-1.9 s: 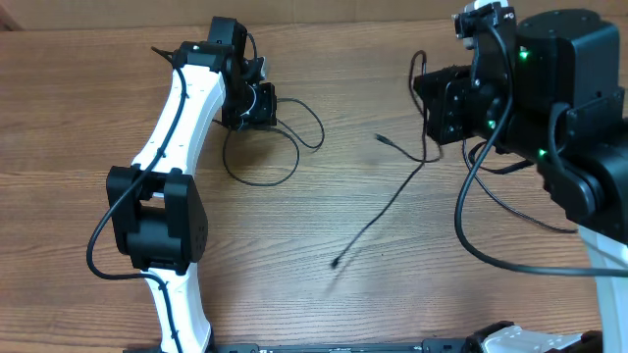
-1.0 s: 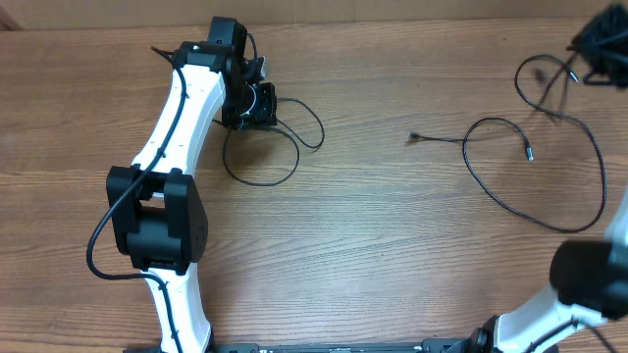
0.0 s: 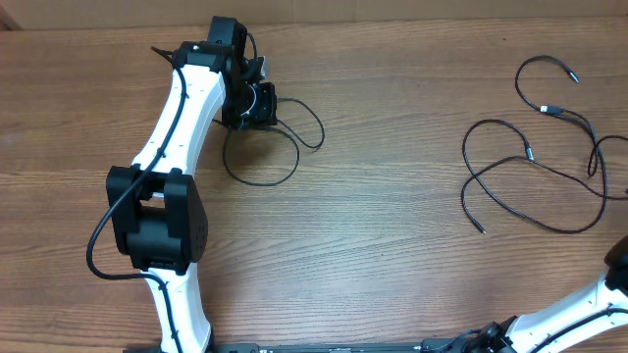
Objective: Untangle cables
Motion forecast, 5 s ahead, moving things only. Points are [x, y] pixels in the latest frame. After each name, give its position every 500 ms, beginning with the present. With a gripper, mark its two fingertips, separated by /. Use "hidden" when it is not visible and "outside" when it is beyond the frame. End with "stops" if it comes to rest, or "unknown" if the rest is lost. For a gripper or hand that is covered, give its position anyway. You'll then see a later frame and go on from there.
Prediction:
black cable with silver USB plug: [557, 170] [563, 175] [552, 179] [546, 182] stops
robot's left gripper: [270, 123]/[275, 122] [270, 123]/[275, 122] [269, 123]/[275, 122] [268, 123]/[274, 122] [268, 121]/[273, 120] [267, 113]/[276, 111] [245, 114]/[280, 102] [254, 117]/[290, 100] [267, 134]/[299, 120] [271, 128]/[290, 117] [263, 128]/[278, 120]
robot's right gripper: outside outside [614, 141]/[618, 187] [592, 109]/[585, 142] [482, 102]/[490, 127] [384, 107]/[403, 120] [350, 125]/[393, 139] [346, 154]/[385, 169] [342, 152]/[380, 166] stops

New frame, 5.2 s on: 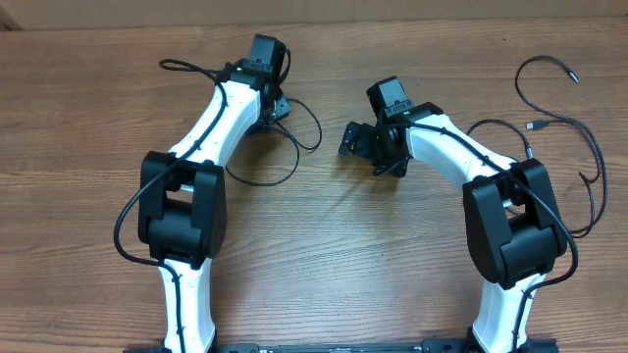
thin black cable: [273, 140] [271, 142] [267, 138] [258, 125] [255, 119] [263, 131] [275, 137] [286, 141] [290, 146] stops
robot's left gripper: [255, 121]/[272, 112] [255, 122]/[260, 119] [255, 123]/[255, 123] [254, 51]/[254, 51] [258, 76]/[259, 76] [273, 107]/[274, 107] [323, 166]/[323, 166] [313, 170]/[334, 177] [270, 130]/[316, 135] [237, 124]/[283, 123] [237, 124]/[283, 123]
robot's right gripper: [342, 152]/[380, 166] [342, 152]/[380, 166] [342, 152]/[380, 166] [342, 152]/[380, 166] [340, 152]/[378, 166] [353, 147]/[384, 162] [378, 142]/[408, 163] [378, 142]/[408, 163] [363, 141]/[394, 162] [319, 143]/[351, 161] [317, 145]/[351, 162]

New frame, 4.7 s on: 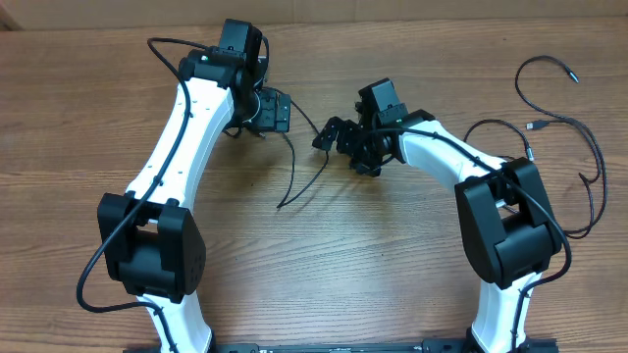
thin black cable: [291, 148] [291, 148] [291, 148] [291, 148] [291, 148] [292, 148] [292, 149] [295, 147] [302, 146] [319, 140] [334, 148]
robot's right gripper: [316, 145]/[349, 163] [317, 145]/[351, 162] [317, 144]/[351, 162] [317, 144]/[351, 162] [321, 152]/[344, 165] [313, 168]/[324, 174] [311, 168]/[321, 174] [313, 167]/[319, 171] [321, 181]/[321, 181] [354, 122]/[354, 122] [362, 125]/[362, 125]

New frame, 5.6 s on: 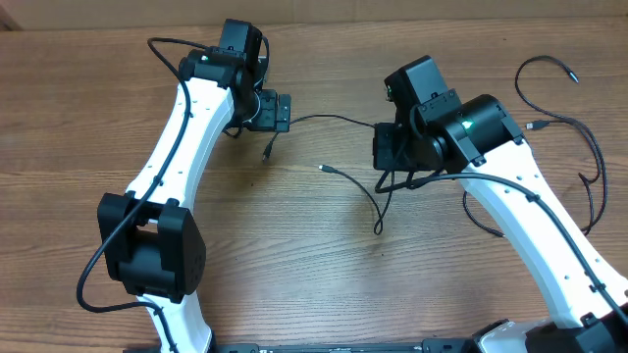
thin black cable: [351, 158] [362, 130] [394, 81] [466, 108] [524, 137] [537, 165] [542, 176] stops
robot's right gripper: [385, 155]/[385, 155] [394, 144]/[394, 144] [458, 2]/[458, 2] [569, 88]/[569, 88] [537, 176]/[537, 176] [578, 228]/[578, 228] [543, 192]/[562, 236] [505, 174]/[532, 214] [515, 142]/[539, 182] stops

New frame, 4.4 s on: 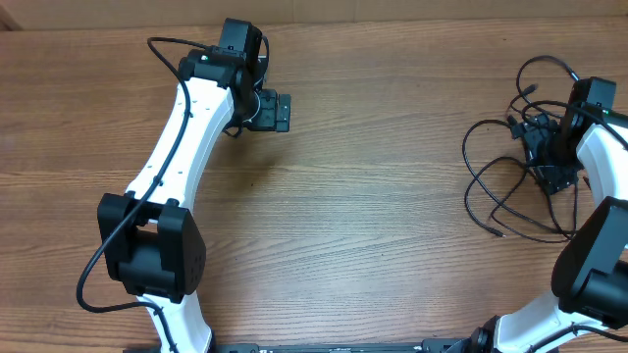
robot's left gripper: [237, 124]/[283, 123] [233, 123]/[280, 123] [221, 111]/[271, 113] [239, 122]/[285, 138] [209, 170]/[256, 181] [203, 199]/[249, 207] [198, 213]/[245, 219] [170, 207]/[223, 208] [165, 208]/[218, 207] stops

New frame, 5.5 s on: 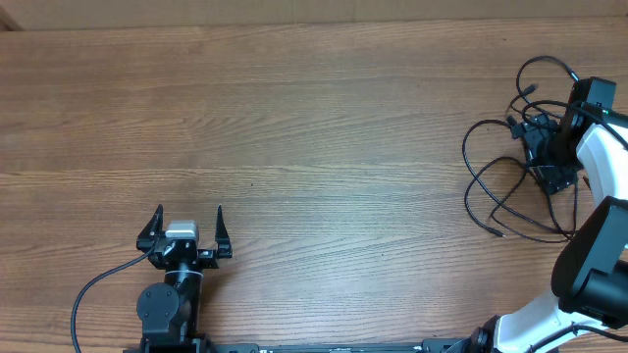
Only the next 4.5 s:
robot's right gripper: [515, 139]/[539, 179] [516, 139]/[539, 179] [546, 108]/[569, 154] [581, 92]/[605, 143] [505, 100]/[543, 138] [505, 101]/[544, 137] [515, 128]/[574, 134] [509, 167]/[571, 165] [492, 194]/[550, 187] [490, 200]/[549, 189]

